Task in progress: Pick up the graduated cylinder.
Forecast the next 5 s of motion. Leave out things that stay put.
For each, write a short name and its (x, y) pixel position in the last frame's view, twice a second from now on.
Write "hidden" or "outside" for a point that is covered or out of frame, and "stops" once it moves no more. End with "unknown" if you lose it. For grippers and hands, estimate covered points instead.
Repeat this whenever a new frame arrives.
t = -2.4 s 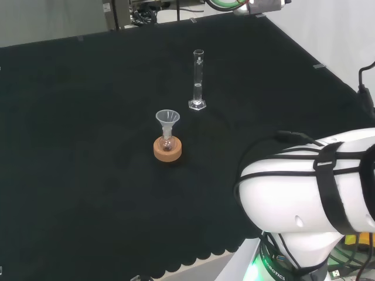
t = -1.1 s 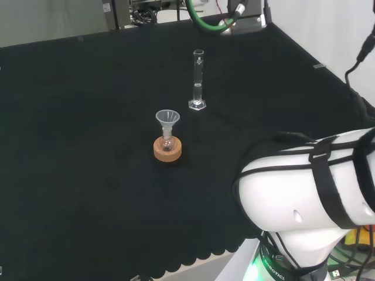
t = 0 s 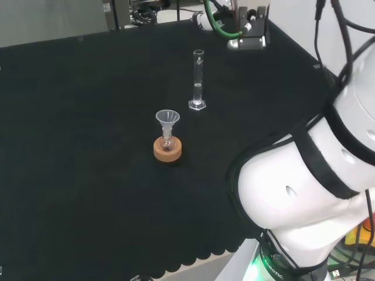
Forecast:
robot's hand: (204, 6) (209, 17) (211, 18) (211, 31) (211, 38) (213, 53) (209, 60) (207, 66) (208, 71) (203, 74) (199, 75)

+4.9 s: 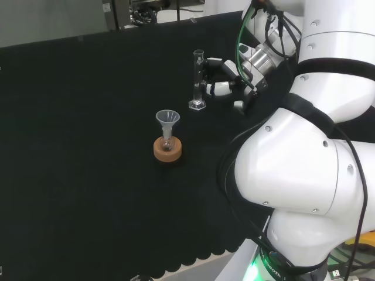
clear glass graduated cylinder: (198, 81) (198, 81) (198, 81) (198, 81) (198, 81) (198, 81) (198, 81) (199, 80) (198, 79) (198, 76) (199, 72)
robot's hand: (200, 76) (199, 75) (196, 78) (193, 76) (193, 80) (193, 80) (192, 81) (192, 81) (189, 81) (186, 77) (192, 74)

